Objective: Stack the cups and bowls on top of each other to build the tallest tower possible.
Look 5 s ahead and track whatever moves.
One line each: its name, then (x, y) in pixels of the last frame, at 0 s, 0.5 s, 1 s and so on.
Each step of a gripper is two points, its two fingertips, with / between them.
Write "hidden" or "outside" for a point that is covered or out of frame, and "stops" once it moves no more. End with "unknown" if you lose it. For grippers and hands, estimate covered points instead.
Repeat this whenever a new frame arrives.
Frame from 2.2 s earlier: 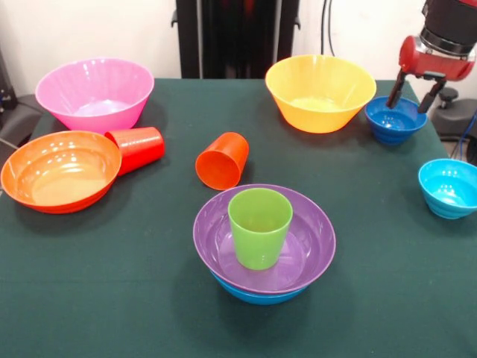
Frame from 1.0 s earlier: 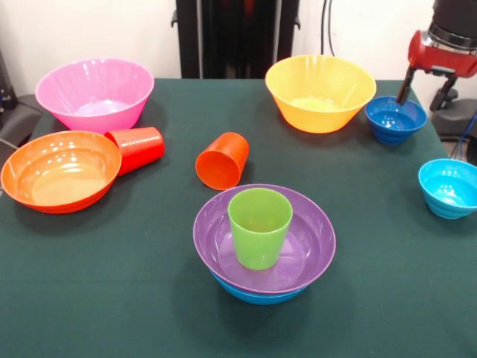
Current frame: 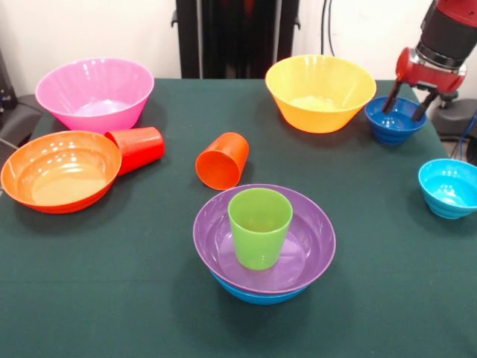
small dark blue bowl: (396, 120) (396, 120) (397, 120) (397, 121) (397, 121) (397, 121) (397, 121) (395, 121) (388, 121) (381, 122) (378, 123)
large yellow bowl: (320, 93) (320, 93) (320, 93) (320, 93) (320, 93) (320, 93) (320, 93) (320, 93) (316, 93) (311, 92) (311, 92)
gripper: (415, 118)/(393, 113) (407, 121)/(386, 115) (414, 123)/(392, 117) (430, 123)/(406, 117) (442, 120)/(417, 114) (446, 118)/(422, 112) (442, 115)/(419, 109) (423, 117)/(403, 111) (414, 124)/(394, 117) (406, 122)/(406, 122) (408, 124)/(408, 124)

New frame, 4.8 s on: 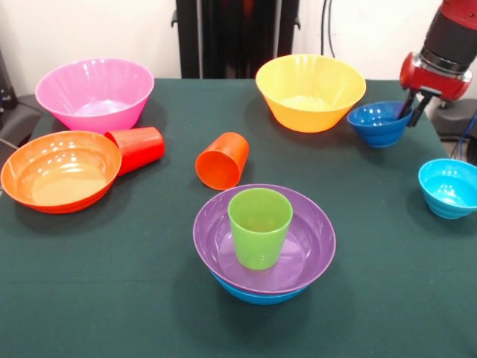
small dark blue bowl: (380, 124) (374, 121) (380, 107) (358, 104) (308, 136) (293, 157) (288, 172) (278, 179) (270, 184) (259, 185) (246, 186)
gripper: (409, 123)/(409, 123) (405, 123)/(405, 123) (413, 110)/(413, 110) (396, 108)/(396, 108) (349, 140)/(349, 140) (333, 164)/(333, 164) (330, 181)/(330, 181) (320, 186)/(320, 186) (312, 194)/(312, 194) (301, 195)/(301, 195) (285, 196)/(285, 196)

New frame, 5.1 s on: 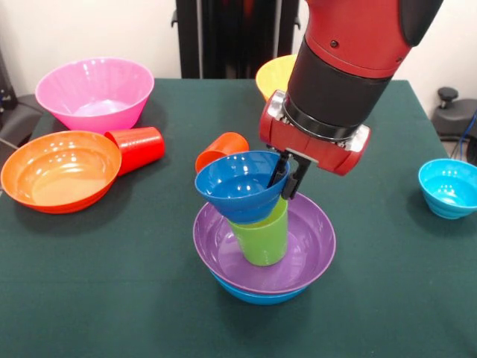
small dark blue bowl: (243, 186) (243, 186) (246, 187) (252, 188) (263, 190) (273, 192) stops
green cup: (259, 227) (258, 227) (258, 226) (260, 226) (265, 227) (269, 227) stops
gripper: (284, 196)/(284, 196) (284, 196)/(284, 196) (287, 197)/(287, 197) (293, 199)/(293, 199) (304, 203)/(297, 200) (320, 211)/(287, 197) (319, 211)/(286, 198) (324, 211)/(290, 198) (326, 202)/(292, 188) (337, 159)/(298, 144) (353, 82)/(315, 71)

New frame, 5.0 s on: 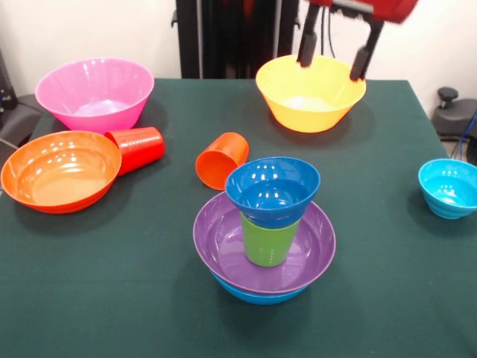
gripper: (353, 80)/(315, 69) (321, 47)/(285, 39) (286, 56)/(252, 50) (289, 65)/(254, 60) (318, 63)/(285, 60) (331, 65)/(300, 62) (330, 79)/(299, 77) (320, 96)/(288, 94) (320, 120)/(287, 118) (308, 126)/(274, 124) (266, 109)/(232, 106)

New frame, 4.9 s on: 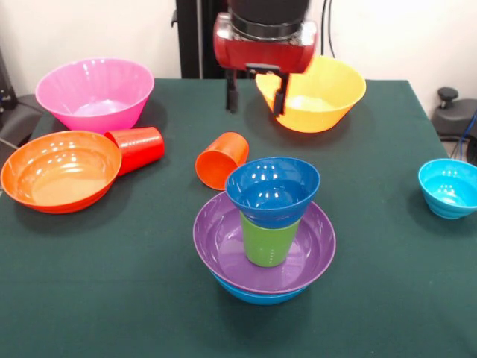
gripper: (281, 116)/(247, 114) (220, 111)/(187, 108) (203, 133)/(171, 130) (215, 154)/(184, 152) (226, 164)/(195, 163) (233, 175)/(202, 175) (215, 172)/(185, 171) (199, 167)/(167, 168) (157, 167)/(125, 168) (108, 163)/(77, 164) (105, 167)/(76, 168)

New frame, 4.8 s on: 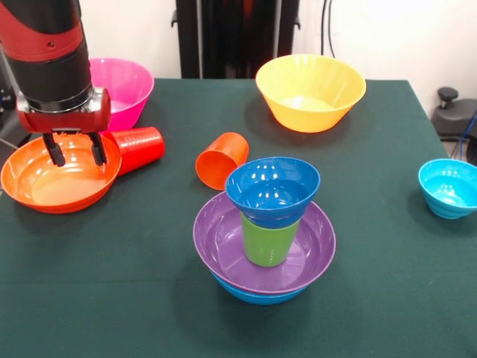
gripper: (101, 165)/(72, 166) (112, 171)/(83, 173) (119, 172)/(90, 175) (132, 168)/(103, 171) (124, 166)/(95, 168) (107, 160)/(79, 161) (111, 149)/(84, 150) (120, 144)/(94, 145) (131, 145)/(104, 147) (149, 164)/(122, 166) (159, 166)/(133, 167)

